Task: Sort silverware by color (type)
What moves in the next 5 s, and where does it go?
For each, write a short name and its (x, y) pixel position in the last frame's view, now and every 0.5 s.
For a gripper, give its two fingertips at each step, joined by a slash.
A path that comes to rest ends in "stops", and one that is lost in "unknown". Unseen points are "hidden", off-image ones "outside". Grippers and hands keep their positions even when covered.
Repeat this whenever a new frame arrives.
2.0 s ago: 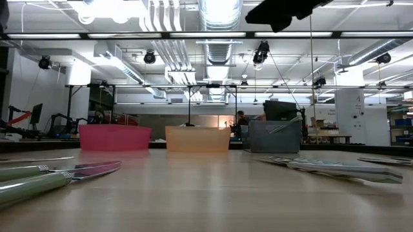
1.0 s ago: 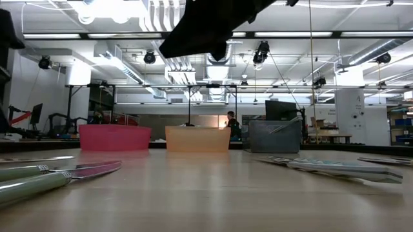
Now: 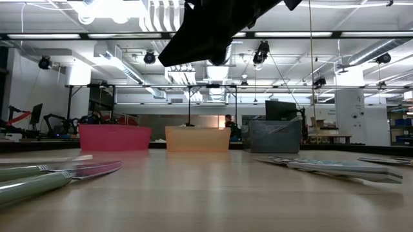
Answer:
green-handled knife: (34, 160) (32, 158) (33, 158) (33, 158) (35, 158) (37, 158) (37, 158) (38, 158) (39, 158) (41, 158) (43, 158)
robot's right gripper: (158, 66)/(160, 68) (160, 68)/(162, 70) (162, 71)/(163, 73) (156, 65)/(158, 67) (119, 74)/(119, 74) (96, 129)/(96, 129) (105, 134)/(106, 133) (91, 133)/(97, 129) (91, 149)/(98, 142) (94, 163)/(99, 156) (91, 169)/(94, 165)

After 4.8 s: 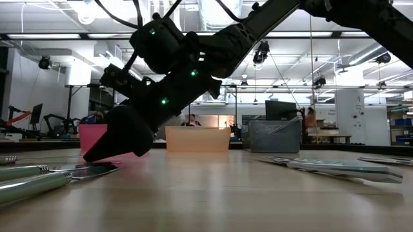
green-handled knife: (43, 158) (43, 159) (47, 159) stops
robot's left gripper: outside outside outside outside (30, 110)/(20, 114) (39, 115)/(31, 118) (34, 126)/(26, 130) outside outside (27, 133)/(12, 138) (12, 162)/outside
robot's right gripper: (90, 169)/(96, 163) (91, 167)/(92, 166) (91, 167)/(91, 167) (94, 162)/(94, 162) (91, 141)/(91, 141) (150, 109)/(151, 109) (183, 72)/(183, 72) (207, 70)/(207, 71) (221, 30)/(221, 30) (219, 39)/(219, 39) (213, 48)/(213, 48)

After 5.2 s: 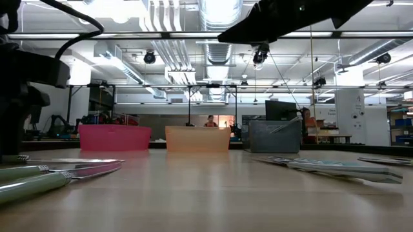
green-handled knife: (49, 160) (50, 159) (52, 158) (56, 158) (58, 158) (58, 158) (58, 158) (57, 158) (55, 158) stops
robot's left gripper: (11, 163)/outside (10, 167)/(8, 168) (27, 142)/(27, 142) (36, 129)/(36, 129) (42, 134)/(42, 134) (23, 119)/(23, 119) (19, 120)/(19, 120) (36, 127)/(36, 127) (51, 121)/(51, 121) (49, 122)/(49, 121) (45, 140)/(34, 140)
robot's right gripper: (214, 44)/(214, 45) (215, 40)/(215, 40) (216, 42)/(216, 42) (216, 43)/(216, 43) (216, 42)/(216, 42) (195, 58)/(195, 58) (142, 105)/(142, 105) (123, 142)/(123, 142) (122, 150)/(123, 150) (123, 169)/(123, 169) (124, 170)/(124, 170)

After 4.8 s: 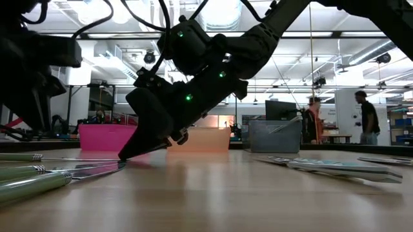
green-handled knife: (54, 159) (54, 159) (52, 159) (52, 134) (56, 112) (73, 100) (89, 88) (83, 109) (86, 110) (94, 115) (96, 116)
robot's left gripper: (47, 130)/(41, 129) (36, 156)/(22, 160) (29, 163)/(27, 164) (39, 143)/(38, 143) (68, 104)/(67, 104) (97, 75)/(98, 74) (94, 91)/(95, 91) (83, 114)/(84, 114) (90, 110)/(91, 110) (96, 116)/(97, 116) (99, 118)/(100, 118)
robot's right gripper: (124, 170)/(124, 170) (123, 169)/(123, 169) (122, 166)/(122, 166) (130, 137)/(131, 137) (159, 105)/(159, 105) (209, 77)/(209, 78) (234, 61)/(234, 61) (235, 62)/(235, 62) (236, 64)/(236, 64) stops

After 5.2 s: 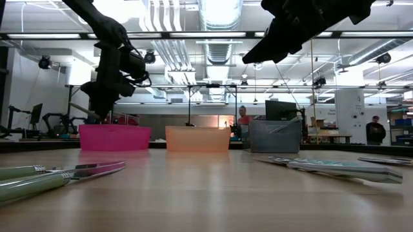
green-handled knife: (97, 117) (98, 117) (99, 128) stops
robot's left gripper: (98, 118)/(99, 118) (98, 118)/(100, 118) (99, 117)/(103, 117) (142, 74)/(145, 72) (154, 35)/(155, 32) (155, 28)/(156, 28) stops
robot's right gripper: (238, 67)/(238, 67) (238, 67)/(238, 67) (239, 69)/(239, 69) (237, 70)/(237, 70) (247, 105)/(247, 105) (321, 116)/(321, 116) (363, 99)/(363, 99) (347, 105)/(350, 107) (324, 108)/(339, 113) (373, 131)/(384, 133) (412, 159)/outside

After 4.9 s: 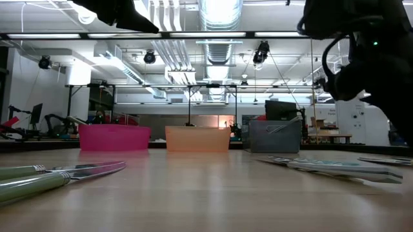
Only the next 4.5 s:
yellow-handled knife: (397, 162) (397, 162) (395, 164) (385, 159) (374, 154) (298, 95) (245, 68) (224, 54) (212, 61) (214, 84)
robot's left gripper: (155, 30)/(156, 31) (155, 30)/(156, 31) (156, 31)/(156, 31) (157, 28)/(158, 29) (158, 28)/(158, 28) (158, 26)/(159, 26) (157, 30)/(158, 31) (155, 28)/(156, 28) (144, 18)/(146, 16) (139, 23)/(141, 22)
robot's right gripper: (410, 156)/outside outside (380, 175)/(390, 175) (379, 180)/(382, 179) (354, 159)/(355, 159) (274, 92)/(275, 93) (230, 68)/(231, 68) (218, 54)/(218, 54) (205, 63)/(205, 62) (211, 88)/(211, 88)

